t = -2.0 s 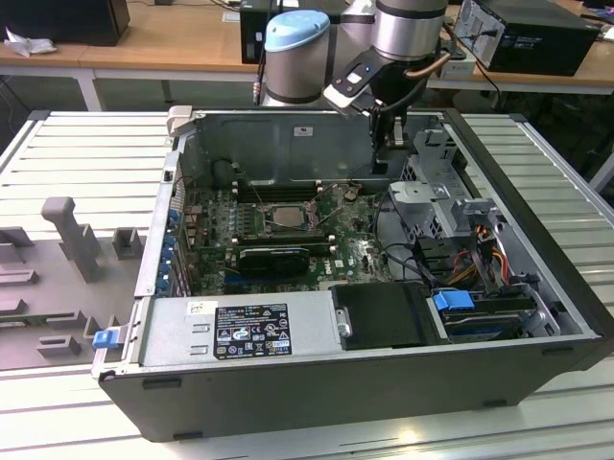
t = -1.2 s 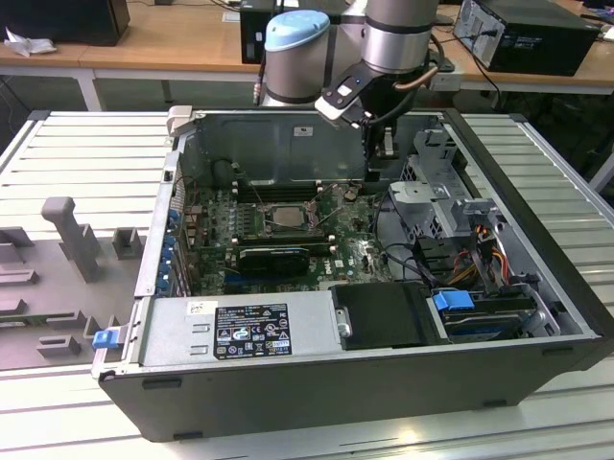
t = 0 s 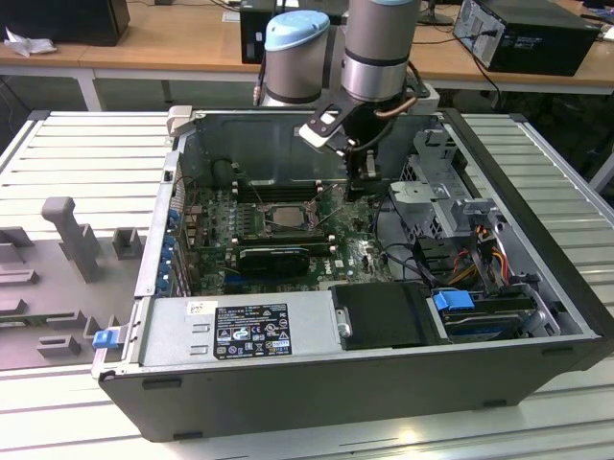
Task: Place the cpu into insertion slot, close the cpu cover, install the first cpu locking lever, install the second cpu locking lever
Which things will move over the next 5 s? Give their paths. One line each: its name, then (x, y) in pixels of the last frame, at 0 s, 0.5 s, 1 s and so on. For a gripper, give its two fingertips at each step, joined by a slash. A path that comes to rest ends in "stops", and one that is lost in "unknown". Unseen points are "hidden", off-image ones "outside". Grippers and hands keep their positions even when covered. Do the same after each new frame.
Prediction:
metal CPU socket cover: (326, 205) (322, 204) (317, 202) (315, 202) (313, 201) (312, 201) (311, 201) (303, 207) (295, 212) (289, 217) (289, 217)
gripper: (355, 208)/(354, 208) (342, 209)/(342, 209) (338, 209)/(337, 209) (334, 209)/(334, 209) (332, 209)/(332, 209) (330, 210)/(330, 209) (328, 210)/(327, 209) (324, 210)/(323, 210) (321, 210)/(321, 210) (319, 210)/(319, 210) (316, 210)/(316, 210)

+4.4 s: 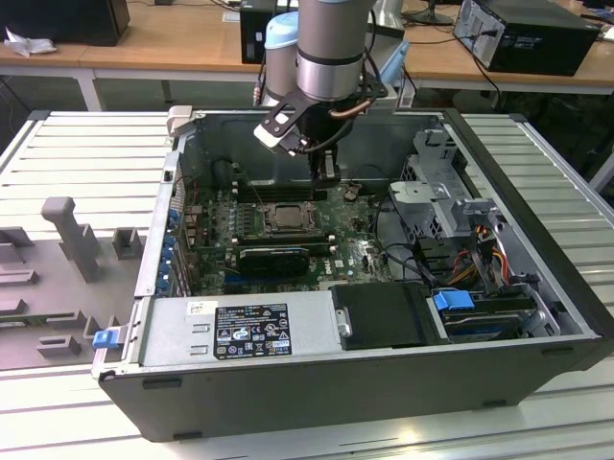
gripper: (319, 210)/(319, 210) (316, 210)/(316, 210) (313, 211)/(313, 211) (310, 212)/(309, 212) (304, 216)/(304, 215) (297, 218)/(297, 218) (293, 220)/(293, 219) (291, 220)/(290, 219) (289, 219)/(289, 218) (289, 215)/(289, 215) (289, 213)/(289, 213)

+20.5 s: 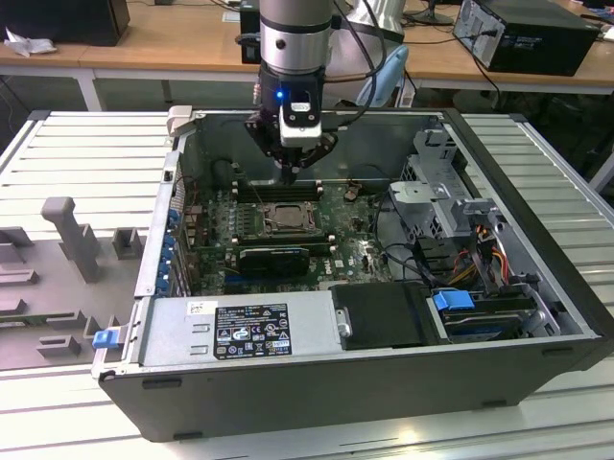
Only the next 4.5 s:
gripper: (289, 195)/(288, 195) (289, 195)/(288, 195) (289, 195)/(288, 195) (288, 195)/(288, 195) (288, 195)/(288, 195) (288, 195)/(288, 195) (286, 195)/(286, 195) (273, 196)/(272, 196) (268, 197)/(268, 197) (254, 197)/(253, 197)

